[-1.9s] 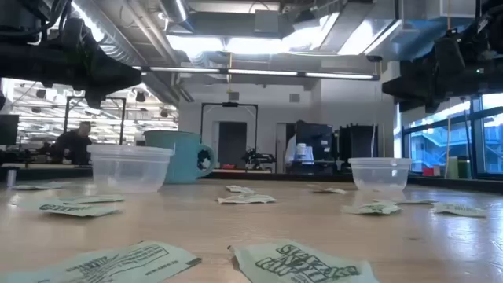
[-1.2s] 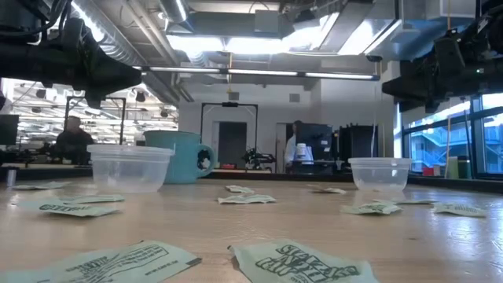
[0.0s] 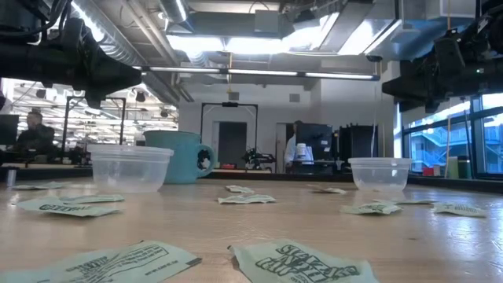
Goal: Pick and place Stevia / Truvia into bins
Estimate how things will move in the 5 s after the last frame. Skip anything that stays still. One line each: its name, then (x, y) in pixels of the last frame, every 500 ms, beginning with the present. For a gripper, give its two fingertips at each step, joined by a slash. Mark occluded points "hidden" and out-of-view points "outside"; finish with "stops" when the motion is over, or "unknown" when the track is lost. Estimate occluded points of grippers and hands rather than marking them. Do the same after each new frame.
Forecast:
robot's right gripper: (382, 87)/(382, 90) (382, 87)/(382, 90) (382, 87)/(382, 90) (382, 87)/(382, 90) (382, 84)/(382, 88) (386, 56)/(384, 59) (351, 49)/(348, 52) (311, 113)/(306, 114) (316, 175)/(313, 173) (317, 168)/(314, 164) (322, 186)/(319, 181)

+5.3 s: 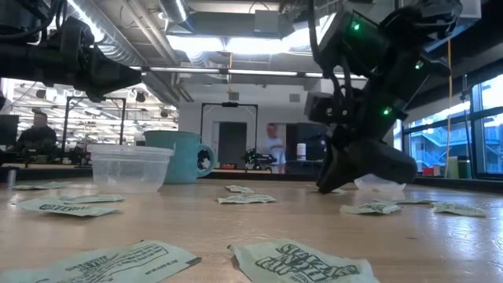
green sweetener packet: (328, 189) (326, 189) (327, 186) (345, 157) (375, 139) (384, 162) (380, 163) (380, 165) (381, 172) (381, 180) (382, 186)
robot's left gripper: (141, 80)/(141, 77) (141, 80)/(141, 77) (141, 80)/(141, 77) (141, 81)/(141, 77) (141, 81)/(141, 77) (141, 81)/(141, 77) (141, 81)/(141, 77) (141, 81)/(141, 77) (140, 66)/(137, 60) (140, 22)/(132, 13) (116, 97)/(105, 90)
robot's right gripper: (322, 193)/(319, 188) (321, 203)/(320, 200) (322, 204)/(321, 204) (314, 130)/(314, 130) (369, 123)/(369, 123) (377, 155)/(377, 155) (370, 154)/(370, 154) (369, 154)/(369, 153) (362, 151)/(364, 148) (355, 147)/(357, 144) (355, 147)/(357, 144)

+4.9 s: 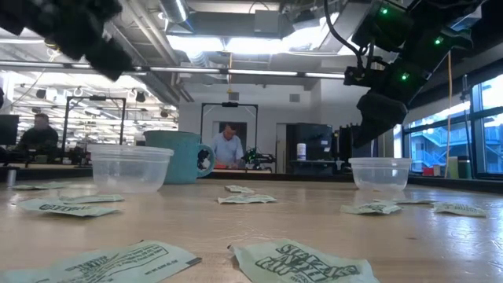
green sweetener packet: (42, 186) (42, 186) (42, 186) (38, 186) (31, 186) (96, 119) (134, 124) (161, 151) (171, 168) (174, 175) (174, 175)
clear plastic tub: (130, 168) (130, 168) (130, 168) (130, 168) (130, 168) (156, 169) (163, 170) stops
robot's left gripper: (131, 76)/(122, 69) (86, 141)/(76, 139) (72, 169)/(63, 170) (51, 189)/(43, 191) (46, 189)/(46, 189) (115, 103)/(115, 103) (172, 80)/(172, 80) (165, 140)/(165, 140) (169, 131)/(166, 129) (169, 86)/(164, 81) (129, 87)/(110, 78)
robot's right gripper: (355, 147)/(357, 144) (353, 146)/(355, 143) (353, 146)/(355, 143) (351, 145)/(353, 142) (351, 145)/(353, 142) (349, 144)/(352, 142) (348, 143)/(350, 141) stops

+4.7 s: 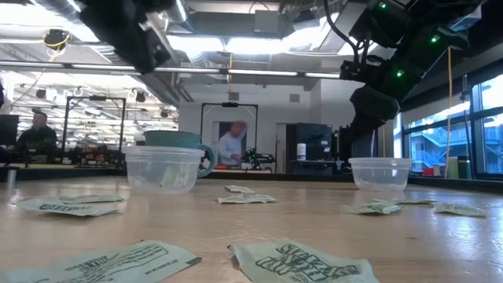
green sweetener packet: (92, 199) (92, 199) (92, 199) (93, 198) (111, 168) (133, 130) (156, 93) (159, 125) (162, 157) (163, 176) (163, 176)
robot's left gripper: (147, 70)/(138, 61) (102, 110)/(81, 102) (85, 170)/(70, 171) (70, 209)/(55, 213) (61, 209)/(55, 211) (65, 137)/(65, 137) (150, 101)/(149, 101) (154, 149)/(153, 149) (156, 148)/(153, 148) (144, 75)/(127, 66) (111, 124)/(82, 119)
robot's right gripper: (346, 142)/(349, 140) (346, 142)/(348, 140) (346, 142)/(348, 140) (345, 142)/(347, 139) (342, 140)/(345, 138) (342, 140)/(345, 138) (340, 138)/(343, 137) (340, 138)/(343, 136) (340, 138)/(343, 136) (339, 138)/(342, 136) (336, 136)/(339, 134)

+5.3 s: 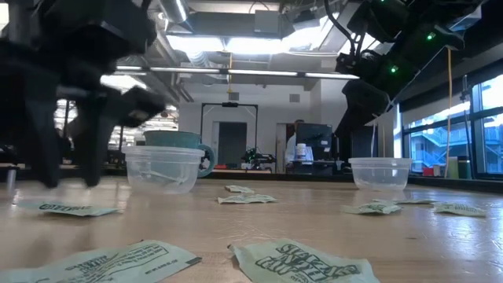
green sweetener packet: (171, 179) (171, 179) (171, 179) (171, 179) (171, 179) (171, 179) (171, 179) (171, 179) (170, 180) (167, 180) (145, 182)
green sweetener packet: (163, 176) (163, 176) (163, 176) (163, 176) (163, 176) (164, 178) (165, 178) (165, 178) (164, 179) (161, 179) (141, 181)
green sweetener packet: (67, 208) (64, 207) (57, 193) (133, 110) (160, 134) (161, 165) (163, 171) (163, 171) (161, 171) (158, 171) (137, 173)
clear plastic tub: (163, 170) (163, 170) (163, 170) (163, 170) (163, 170) (163, 170) (163, 170) (163, 170) (162, 169) (161, 168) (138, 168)
robot's left gripper: (91, 189)/(57, 191) (63, 225)/(44, 228) (52, 190)/(51, 190) (155, 95)/(155, 95) (158, 141)/(158, 141) (157, 152)/(155, 152) (216, 99)/(215, 97) (244, 140)/(243, 139) (250, 172)/(247, 173) (246, 183)/(244, 184) (245, 192)/(242, 193)

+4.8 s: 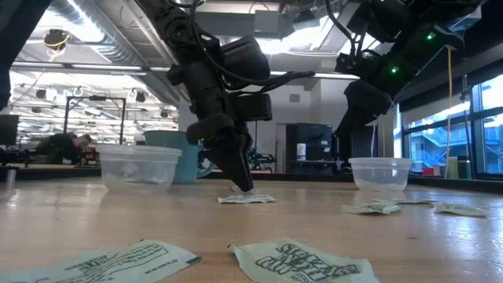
green sweetener packet: (243, 189) (243, 189) (240, 190) (196, 139) (169, 141) (148, 160) (142, 172) stops
robot's left gripper: (246, 191)/(243, 192) (244, 193)/(241, 194) (245, 191)/(245, 191) (206, 128)/(206, 128) (156, 141)/(156, 141) (153, 149)/(151, 149) (191, 113)/(188, 110) (227, 137)/(220, 134) (239, 175)/(233, 175) (241, 196)/(235, 197) (238, 199)/(234, 200)

